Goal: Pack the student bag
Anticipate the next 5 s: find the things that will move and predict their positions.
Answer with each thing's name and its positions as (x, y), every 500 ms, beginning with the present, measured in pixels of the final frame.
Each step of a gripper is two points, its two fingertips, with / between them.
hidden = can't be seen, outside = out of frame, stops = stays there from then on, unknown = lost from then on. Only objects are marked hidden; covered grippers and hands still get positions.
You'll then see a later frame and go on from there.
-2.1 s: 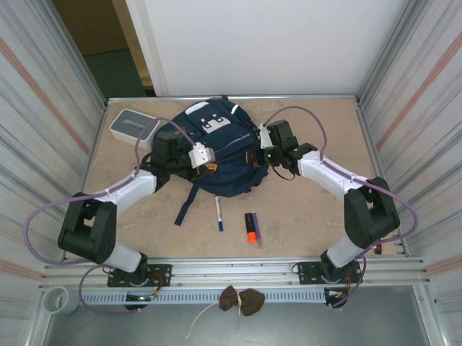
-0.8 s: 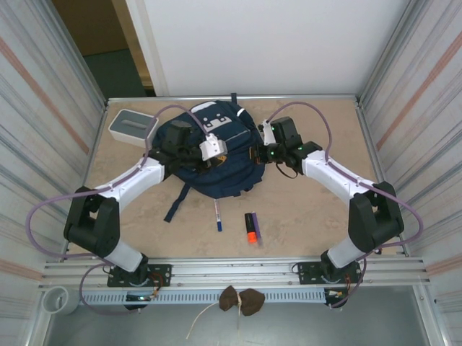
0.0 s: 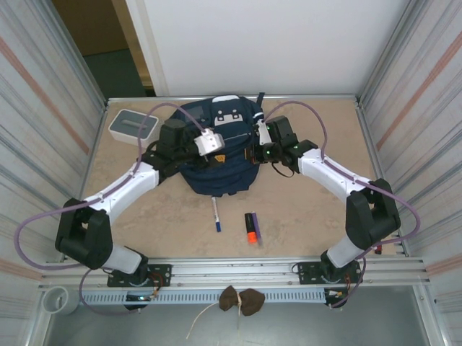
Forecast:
white marker with blue cap: (217, 214) (201, 216) (189, 219) (180, 221) (178, 221) (181, 221) stops
left gripper: (225, 156)/(223, 161) (235, 154)/(233, 159) (217, 151)/(214, 154) (214, 149)/(212, 153) (231, 159)/(228, 165) (227, 155)/(225, 161) (224, 152)/(221, 157) (220, 150)/(218, 153) stops
right gripper: (245, 151)/(245, 156) (244, 151)/(244, 156) (250, 141)/(250, 146) (253, 138)/(253, 143) (258, 141)/(258, 146) (257, 144)/(258, 149) (257, 147)/(258, 153) (240, 150)/(243, 158) (234, 152)/(239, 160) (237, 148)/(241, 155) (240, 145)/(244, 152)

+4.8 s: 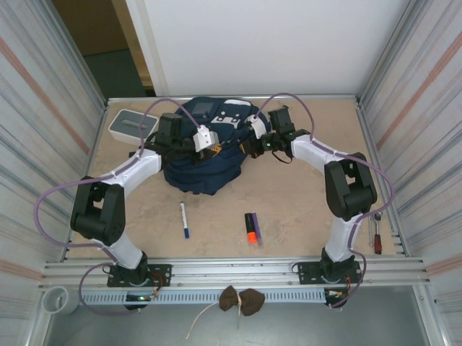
navy blue backpack: (212, 143) (211, 143) (211, 143) (211, 143) (211, 143) (211, 143) (211, 143) (211, 143) (212, 144) (221, 143) (235, 140)
left gripper: (222, 149)/(219, 151) (221, 149)/(219, 152) (221, 150)/(218, 152) (220, 150)/(218, 153) (220, 150)/(218, 153) (220, 150)/(218, 153) (220, 150)/(218, 153) (220, 150)/(218, 153) (220, 150)/(218, 153) (227, 149)/(224, 152) (236, 147)/(232, 154)
right gripper: (240, 146)/(243, 152) (240, 145)/(244, 152) (240, 145)/(244, 153) (241, 143)/(246, 151) (246, 142)/(250, 149) (247, 143)/(250, 150) (241, 141)/(245, 149) (246, 137)/(249, 144) (256, 128)/(258, 134) (271, 126)/(271, 132) (280, 136)/(280, 142)

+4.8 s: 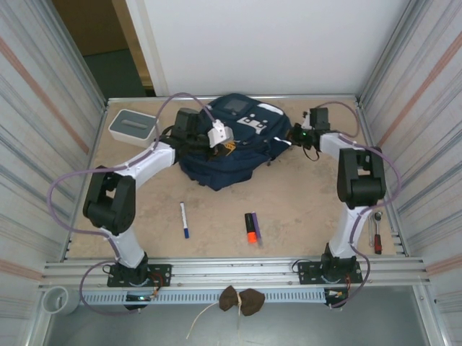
navy blue backpack: (233, 141) (239, 139) (243, 138) (243, 138) (243, 138) (243, 138) (243, 138) (243, 138) (244, 138) stops
left gripper: (236, 146)/(233, 149) (236, 150)/(229, 161) (236, 154)/(227, 170) (239, 154)/(232, 167) (222, 157)/(218, 167) (232, 158)/(226, 170) (235, 159)/(229, 169) (222, 159)/(218, 167) (220, 160)/(217, 167) (222, 161)/(219, 167) (223, 162)/(220, 168)
right gripper: (287, 133)/(287, 138) (270, 140)/(270, 147) (256, 145)/(256, 154) (257, 148)/(256, 155) (258, 148)/(257, 155) (258, 148)/(257, 155) (258, 148)/(257, 155) (258, 149)/(258, 156) (256, 148)/(255, 156) (248, 148)/(245, 157) (241, 145)/(239, 152)

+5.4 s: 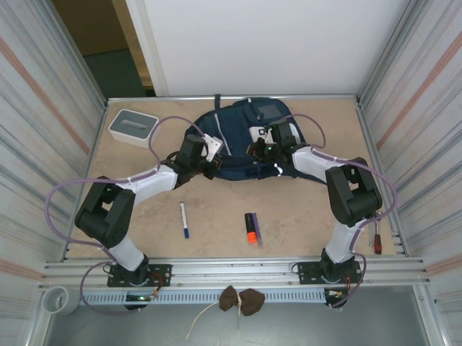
navy blue backpack: (247, 141) (253, 141) (257, 142) (257, 142) (256, 141) (258, 141) (261, 144) (263, 148) (260, 148) (254, 145) (250, 143)
left gripper: (221, 163)/(218, 169) (221, 163)/(218, 168) (235, 172)/(231, 177) (235, 173)/(231, 178) (239, 174)/(235, 179) (230, 170)/(227, 175) (230, 170)/(227, 175) (233, 172)/(230, 176) (230, 171)/(227, 175) (224, 168)/(221, 172) (220, 166)/(217, 171)
right gripper: (250, 147)/(248, 153) (263, 146)/(262, 151) (269, 146)/(268, 151) (263, 153)/(262, 159) (265, 153)/(263, 159) (268, 152)/(267, 157) (273, 153)/(271, 159) (278, 156)/(276, 161) (279, 152)/(278, 158) (278, 145)/(277, 151) (279, 140)/(279, 146)

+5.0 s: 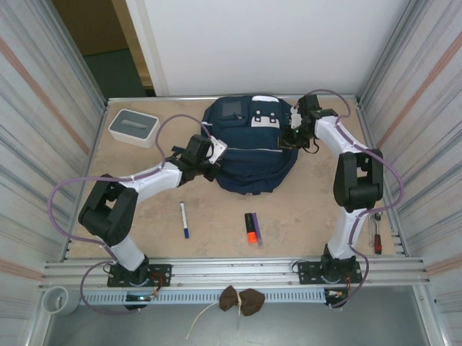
left gripper: (220, 166)/(217, 171) (225, 168)/(222, 173) (225, 168)/(222, 173) (226, 167)/(223, 172) (227, 166)/(224, 172) (226, 159)/(222, 167) (224, 154)/(218, 165) (246, 162)/(240, 172) (253, 152)/(250, 156) (247, 145)/(244, 150) (246, 145)/(243, 149)
right gripper: (279, 140)/(279, 146) (261, 152)/(260, 160) (250, 154)/(266, 174) (256, 152)/(269, 169) (266, 152)/(271, 159) (270, 149)/(274, 156) (273, 143)/(276, 150) (268, 137)/(271, 144) (265, 144)/(268, 152) (264, 181)/(263, 194) (253, 220)/(257, 232)

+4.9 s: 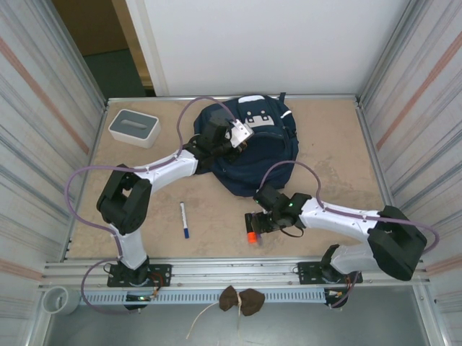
purple pen: (257, 229) (258, 228) (267, 224) (266, 188) (258, 149) (245, 138) stops
black and orange highlighter: (250, 228) (249, 228) (249, 228) (249, 228) (249, 228) (249, 228) (249, 228) (251, 227) (254, 215) (257, 172) (254, 143)
left gripper: (246, 145)/(243, 149) (246, 145)/(243, 149) (245, 144)/(243, 149) (243, 138)/(241, 143) stops
right gripper: (253, 218)/(256, 232) (254, 225)/(261, 230) (263, 226)/(269, 225) (264, 186)/(266, 190) (257, 146)/(260, 151) (258, 141)/(269, 154) (241, 210)/(248, 221) (244, 221)/(253, 224) (248, 214)/(256, 215) (254, 167)/(256, 175) (251, 140)/(257, 146)

